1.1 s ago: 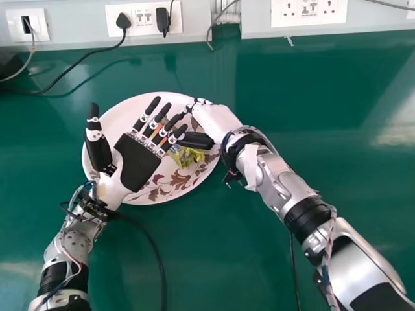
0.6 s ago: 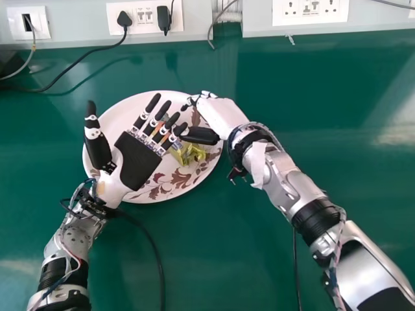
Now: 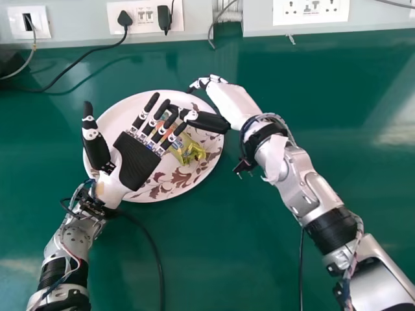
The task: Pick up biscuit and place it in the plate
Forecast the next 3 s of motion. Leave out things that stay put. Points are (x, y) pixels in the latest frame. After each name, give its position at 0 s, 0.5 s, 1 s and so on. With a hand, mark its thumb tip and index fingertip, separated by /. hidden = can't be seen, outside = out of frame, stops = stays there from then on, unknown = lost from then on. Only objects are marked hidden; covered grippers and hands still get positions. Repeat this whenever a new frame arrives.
right robot hand: (167, 106)/(187, 92) (167, 102)/(191, 83) (179, 97)/(200, 74) (192, 92)/(211, 67) (206, 90)/(224, 64) (237, 79)/(244, 58) (261, 71)/(261, 54)

